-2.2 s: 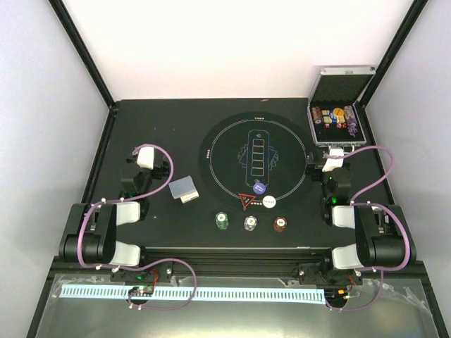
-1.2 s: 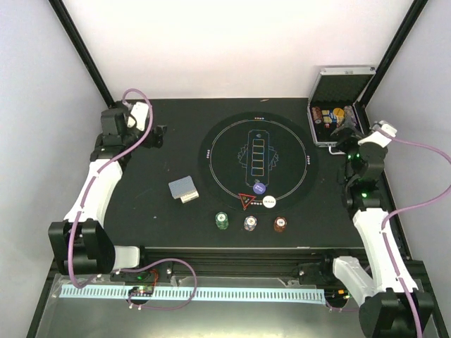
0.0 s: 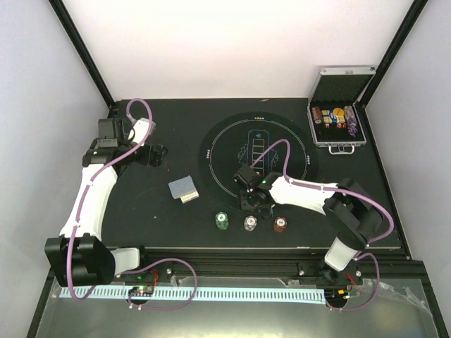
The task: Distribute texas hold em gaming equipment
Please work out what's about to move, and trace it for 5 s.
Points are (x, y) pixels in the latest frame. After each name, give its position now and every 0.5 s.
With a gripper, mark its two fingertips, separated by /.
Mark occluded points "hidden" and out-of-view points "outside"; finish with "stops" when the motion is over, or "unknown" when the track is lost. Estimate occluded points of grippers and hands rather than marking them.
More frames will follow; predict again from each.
right gripper: (243, 206)/(247, 195) (235, 198)/(239, 188) (226, 189)/(231, 180) (219, 180)/(223, 171) (213, 169)/(218, 158) (245, 190)/(250, 178) (256, 194)/(260, 183) (254, 185)/(257, 176) (252, 157)/(256, 147) (255, 139)/(259, 129) (254, 134)/(258, 123)

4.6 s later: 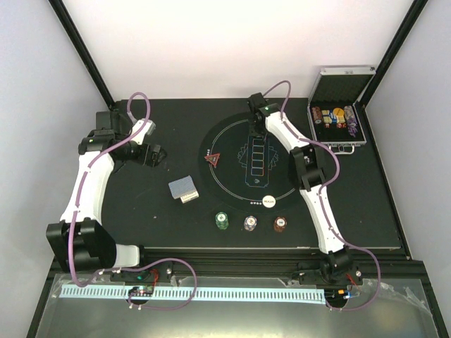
white dealer button: (269, 201) (269, 201) (269, 201) (269, 201) hidden hidden hidden (283, 196) stops
left gripper: (161, 161)/(166, 153) (161, 161)/(167, 153) (161, 167)/(168, 161) (161, 173)/(168, 168) (162, 184)/(169, 178) (165, 195)/(171, 188) (171, 199)/(175, 190) (175, 200)/(178, 191) (177, 201)/(179, 191) (177, 194)/(177, 186) (176, 194)/(176, 185)
right gripper: (256, 135)/(260, 125) (253, 133)/(257, 122) (259, 187)/(264, 175) (263, 205)/(269, 194) (266, 205)/(271, 195) (269, 204)/(274, 195) (276, 202)/(281, 192) (267, 194)/(269, 179) (259, 194)/(260, 176) (255, 196)/(256, 178) (253, 198)/(254, 180)

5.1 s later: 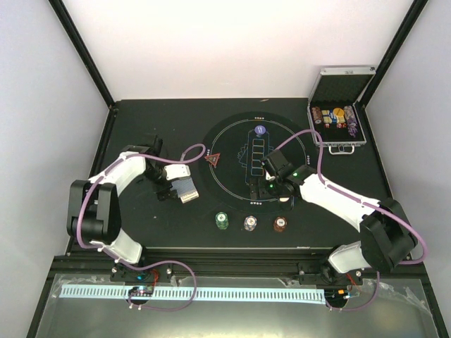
right gripper: (253, 199)/(254, 180) (252, 199)/(253, 180) (251, 198)/(252, 180) (251, 198)/(252, 180) (251, 198)/(252, 180) (251, 198)/(251, 180) (251, 198)/(251, 180) (251, 198)/(251, 180) (250, 198)/(250, 179) (247, 196)/(246, 178) (236, 191)/(236, 175)

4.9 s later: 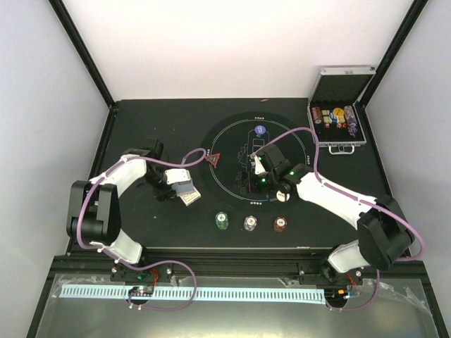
blue-backed card deck: (181, 185) (185, 176) (191, 181) (195, 183) (195, 188) (195, 189) (195, 189) (192, 190) (186, 189) (173, 187) (169, 191)
left gripper: (175, 192)/(175, 188) (179, 186)/(178, 182) (185, 190)/(184, 186) (188, 192)/(188, 188) (190, 198)/(189, 194) (192, 197)/(191, 193) (192, 197)/(191, 193) (189, 197)/(189, 193) (184, 196)/(184, 192) (171, 194)/(171, 190) (167, 196)/(167, 192)
right gripper: (238, 192)/(238, 175) (218, 184)/(218, 175) (203, 183)/(204, 176) (195, 185)/(198, 179) (192, 189)/(194, 183) (190, 190)/(192, 185) (188, 190)/(191, 186) (194, 188)/(196, 183) (211, 179)/(212, 171) (219, 205)/(215, 191) (215, 227)/(222, 213)

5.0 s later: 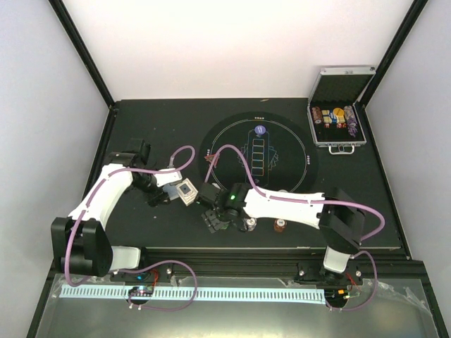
right gripper: (214, 229)/(223, 215) (216, 227)/(224, 214) (218, 226)/(224, 214) (218, 215)/(224, 205) (221, 177)/(226, 167) (218, 173)/(223, 164) (216, 172)/(223, 162) (216, 184)/(224, 173) (217, 205)/(224, 195) (218, 224)/(225, 213) (219, 225)/(225, 214)

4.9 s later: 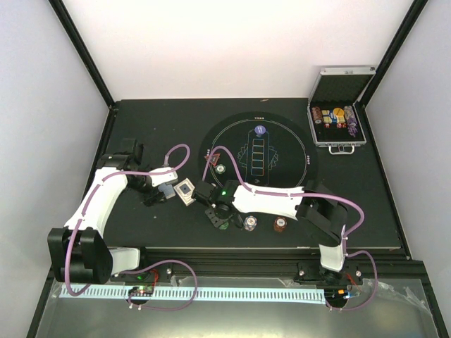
right gripper: (218, 225)/(225, 214) (219, 224)/(224, 214) (219, 215)/(224, 205) (238, 172)/(244, 163) (252, 143)/(258, 134) (250, 140)/(258, 133) (245, 146)/(254, 137) (224, 194)/(233, 184) (216, 222)/(225, 211) (217, 226)/(225, 215) (218, 226)/(225, 215)

